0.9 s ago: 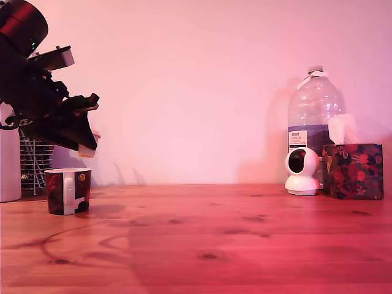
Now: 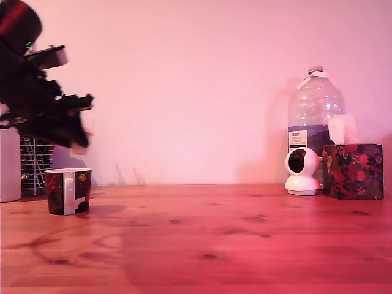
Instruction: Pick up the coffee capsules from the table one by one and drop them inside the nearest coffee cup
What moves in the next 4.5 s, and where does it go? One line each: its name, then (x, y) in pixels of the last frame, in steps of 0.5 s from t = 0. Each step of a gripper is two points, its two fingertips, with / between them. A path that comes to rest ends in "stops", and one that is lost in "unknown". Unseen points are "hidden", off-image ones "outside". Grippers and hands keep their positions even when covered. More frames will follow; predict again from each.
white coffee capsule: (80, 141) (62, 144) (64, 150) (66, 156) (69, 159) hidden hidden hidden hidden hidden
gripper: (76, 148)/(88, 146) (53, 148)/(64, 146) (52, 142)/(64, 140) (62, 169)/(74, 168) (65, 165)/(76, 164) (64, 165)/(76, 163) (55, 166)/(84, 162) (58, 132)/(71, 130) (41, 101)/(41, 101) (1, 91)/(2, 91)

